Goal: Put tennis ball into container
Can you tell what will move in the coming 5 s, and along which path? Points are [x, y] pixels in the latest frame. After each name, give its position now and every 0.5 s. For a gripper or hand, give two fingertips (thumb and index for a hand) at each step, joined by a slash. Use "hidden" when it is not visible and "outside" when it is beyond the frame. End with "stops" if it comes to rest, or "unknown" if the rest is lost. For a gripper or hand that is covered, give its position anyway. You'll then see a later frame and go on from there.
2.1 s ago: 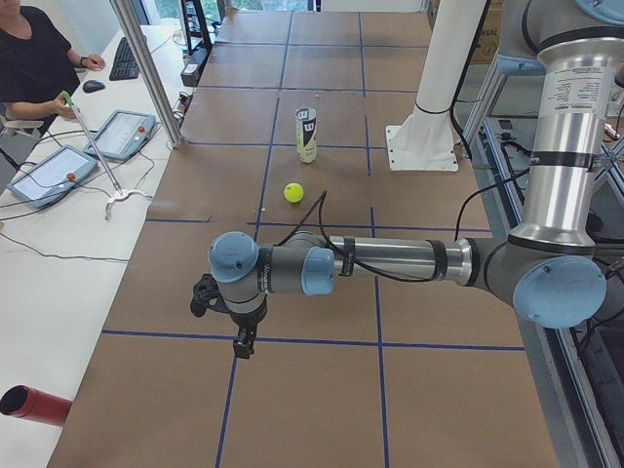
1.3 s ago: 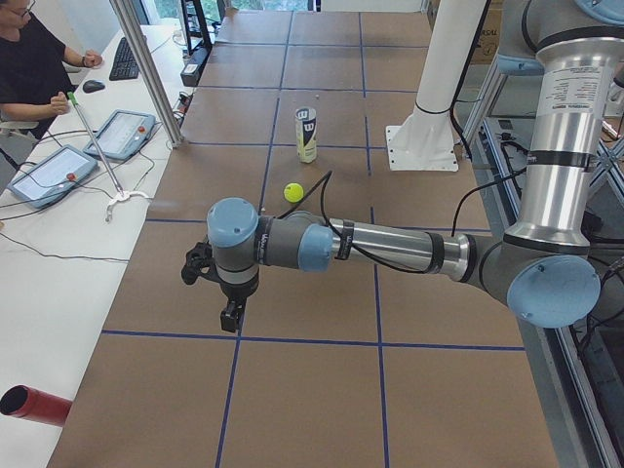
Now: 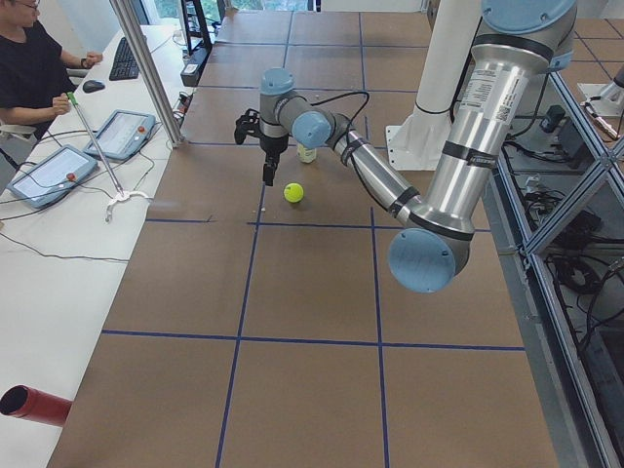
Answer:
yellow tennis ball: [293, 192] [293, 192] [293, 192] [293, 192] [293, 192] [293, 192] [292, 187] [291, 181] [293, 162] [296, 132] [300, 103]
human hand on the left: [65, 97]/[71, 104] [55, 108]/[58, 116] [46, 119]/[44, 128] [40, 125]/[36, 135] outside outside outside outside outside outside outside
human hand on the right: [96, 59]/[102, 58] [90, 65]/[97, 64] [85, 71]/[91, 70] [82, 74]/[88, 73] outside outside outside outside outside outside outside
robot's left gripper: [270, 185]/[276, 164] [280, 183]/[284, 164] [287, 191]/[289, 173] [290, 197]/[292, 179] [290, 201]/[292, 183] [293, 202]/[296, 184] [293, 202]/[296, 185] [292, 193]/[294, 181] [284, 170]/[285, 158] [282, 137]/[283, 124] [297, 109]/[296, 96]

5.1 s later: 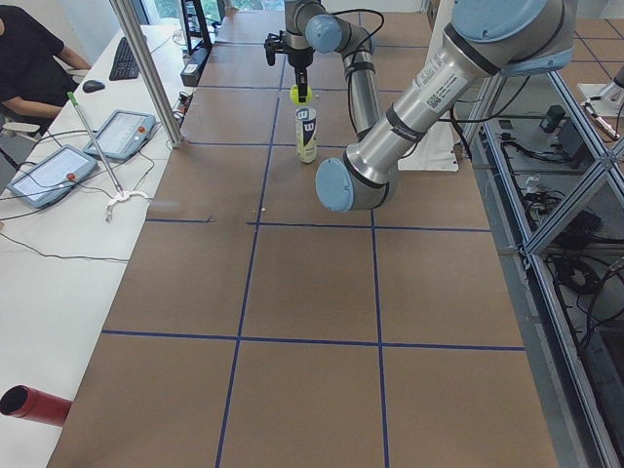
yellow tennis ball: [301, 95] [302, 97] [303, 100] [304, 103] [305, 109] [306, 115] stops
robot's left gripper: [302, 104]/[301, 92] [306, 105]/[304, 94] [301, 110]/[299, 99] [306, 110]/[304, 100] [307, 110]/[306, 98] [308, 110]/[306, 94] [306, 111]/[307, 94] [272, 135]/[278, 117] [236, 206]/[250, 186] [239, 308]/[255, 279] [253, 348]/[266, 314]

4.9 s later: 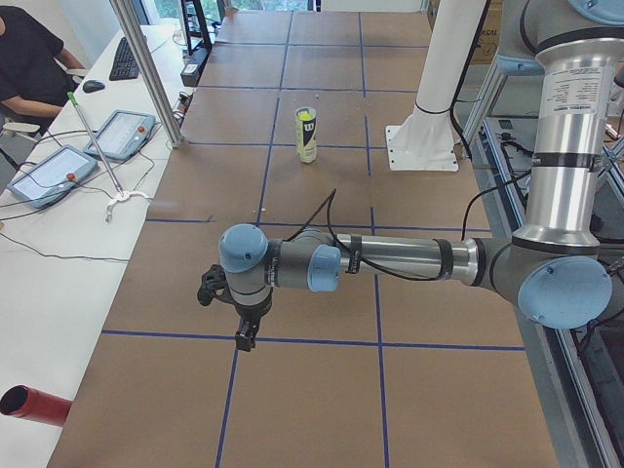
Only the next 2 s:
robot's left gripper: [251, 344]/[265, 310] [255, 352]/[267, 317] [262, 356]/[274, 321] stops

